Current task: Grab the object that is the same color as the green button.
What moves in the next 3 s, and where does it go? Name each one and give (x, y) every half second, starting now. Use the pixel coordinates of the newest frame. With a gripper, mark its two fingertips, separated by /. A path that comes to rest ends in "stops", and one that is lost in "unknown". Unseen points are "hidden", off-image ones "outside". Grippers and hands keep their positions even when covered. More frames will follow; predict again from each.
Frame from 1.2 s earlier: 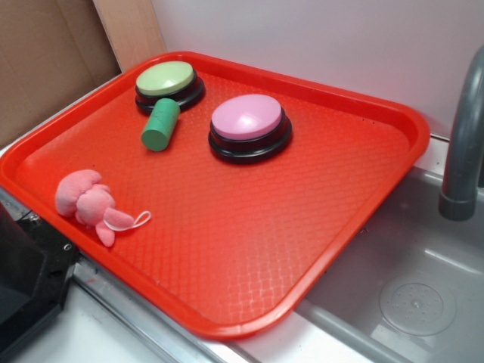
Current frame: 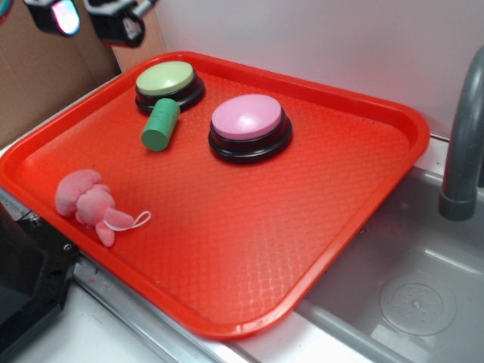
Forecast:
green cylinder: (160, 125) (160, 125) (160, 125) (160, 125) (157, 126) (118, 81) (95, 54)
robot's right gripper: (78, 38)/(129, 44) (126, 88)/(181, 84) (142, 120)/(192, 109) (145, 139)/(193, 128) (149, 134)/(185, 128) (125, 72)/(160, 74) (94, 49)/(123, 55)

